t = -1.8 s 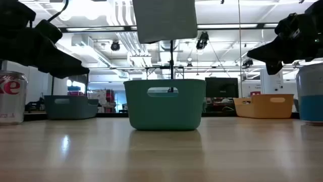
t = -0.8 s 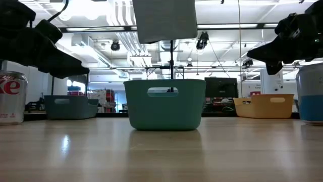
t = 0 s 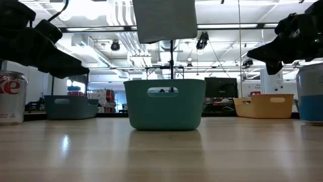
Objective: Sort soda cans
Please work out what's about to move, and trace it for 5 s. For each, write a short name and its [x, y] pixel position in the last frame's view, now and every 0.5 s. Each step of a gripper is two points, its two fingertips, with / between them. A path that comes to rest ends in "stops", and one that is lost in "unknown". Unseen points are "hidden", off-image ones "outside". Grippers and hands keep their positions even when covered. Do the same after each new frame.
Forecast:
dark gray plastic basket: [71, 107] [71, 107] [71, 107] [71, 107] [71, 107] [71, 107] [71, 107] [71, 107] [83, 105] [94, 98] [79, 95]
left gripper: [89, 71]/[82, 63] [92, 41]/[84, 23] [102, 34]/[102, 19] [110, 38]/[118, 29] [100, 61]/[109, 58] [89, 83]/[100, 88] [79, 91]/[88, 95] [74, 105]/[79, 109] [92, 106]/[95, 109] [102, 94]/[105, 96] [94, 88]/[97, 90]

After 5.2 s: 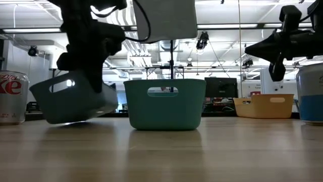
dark gray plastic basket: [74, 98] [76, 103] stops
yellow plastic basket: [264, 106] [264, 106] [264, 106] [264, 106] [264, 106] [263, 102] [257, 79] [248, 57] [256, 76] [255, 100] [253, 104]
left gripper: [96, 91]/[99, 93] [94, 96]/[97, 98] [94, 82]/[102, 83] [118, 27]/[127, 16] [132, 51]/[132, 31] [125, 56]/[123, 38] [112, 47]/[109, 33] [101, 32]/[97, 20] [100, 40]/[93, 31] [94, 45]/[79, 32] [90, 50]/[73, 38]
right gripper: [245, 51]/[247, 49] [244, 29]/[247, 26] [234, 8]/[238, 6] [230, 63]/[234, 63] [250, 98]/[257, 95] [251, 102]/[253, 104] [238, 78]/[239, 80] [227, 52]/[228, 54] [234, 76]/[236, 79] [232, 102]/[235, 105] [211, 70]/[218, 72]

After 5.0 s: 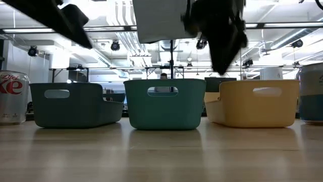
green plastic basket: [165, 104] [165, 104] [165, 104] [165, 104] [166, 104] [172, 104] [169, 103] stops
left gripper: [91, 48]/[74, 35] [71, 70]/[53, 67] [68, 96]/[62, 101] [70, 97]/[67, 100] [69, 95]/[65, 97] [67, 95]/[56, 96] [67, 91]/[54, 90] [71, 71]/[57, 64] [75, 51]/[61, 37] [76, 24]/[66, 13] [80, 8]/[73, 2]
right gripper: [215, 71]/[222, 75] [169, 49]/[167, 38] [166, 68]/[171, 70] [179, 72]/[183, 73] [181, 87]/[188, 89] [191, 106]/[193, 111] [190, 101]/[192, 106] [203, 80]/[208, 81] [216, 60]/[223, 56] [249, 79]/[266, 80] [277, 97]/[307, 102]

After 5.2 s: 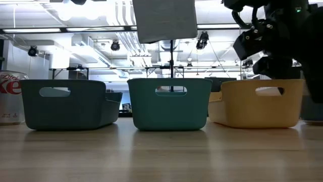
blue and silver soda can: [313, 94] [313, 94] [313, 94] [313, 94] [313, 94] [313, 94] [313, 94] [313, 94] [313, 94] [315, 94] [320, 94]
left gripper: [82, 5]/[76, 1] [82, 6]/[76, 1] [81, 8]/[75, 2] [81, 10]/[74, 3] [80, 12]/[86, 3] [83, 15]/[109, 1] [106, 17]/[114, 2] [128, 24]/[127, 10] [147, 33]/[150, 20] [161, 36]/[162, 22] [169, 47]/[166, 29]
right gripper: [284, 96]/[318, 103] [293, 94]/[322, 94] [254, 92]/[274, 93] [211, 91]/[221, 94] [216, 78]/[222, 78] [252, 53]/[263, 47] [281, 60]/[300, 49] [301, 69]/[322, 58] [303, 77]/[322, 71] [303, 79]/[322, 77] [310, 80]/[322, 78]

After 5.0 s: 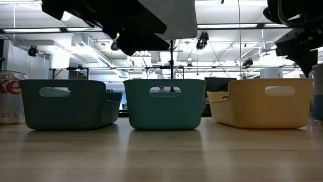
yellow plastic basket: [262, 104] [262, 104] [262, 104] [262, 104] [262, 104] [262, 104] [255, 104] [246, 104] [251, 104] [262, 104] [263, 103]
blue and silver soda can: [320, 94] [318, 88] [322, 91] [322, 91] [322, 86] [322, 82] [299, 51] [261, 33] [260, 54] [270, 70] [247, 77]
left gripper: [169, 47]/[166, 29] [169, 46]/[165, 27] [168, 46]/[165, 27] [166, 48]/[163, 29] [163, 50]/[158, 31] [160, 51]/[154, 33] [155, 55]/[148, 38] [154, 55]/[147, 38] [153, 57]/[145, 40] [150, 60]/[143, 43] [152, 58]/[145, 40]
right gripper: [310, 80]/[322, 78] [306, 75]/[322, 74] [317, 77]/[322, 76] [317, 77]/[322, 76] [316, 72]/[322, 71] [316, 68]/[322, 67] [291, 37]/[305, 38] [252, 20]/[273, 25] [246, 43]/[273, 48] [251, 60]/[283, 63] [236, 67]/[256, 72]

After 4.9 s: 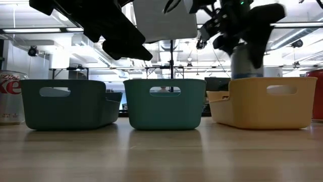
blue and silver soda can: [247, 73] [244, 90] [242, 92] [240, 94] stops
left gripper: [152, 58]/[145, 40] [151, 59]/[144, 42] [152, 57]/[144, 41] [152, 55]/[145, 39] [147, 44]/[138, 25] [139, 39]/[130, 18] [142, 30]/[133, 7] [147, 23]/[138, 2] [150, 19]/[141, 3] [133, 12]/[126, 2] [115, 5]/[111, 0]
right gripper: [236, 63]/[257, 68] [233, 81]/[252, 85] [231, 81]/[249, 85] [230, 81]/[246, 85] [226, 75]/[236, 73] [233, 43]/[238, 42] [267, 22]/[271, 23] outside outside outside outside

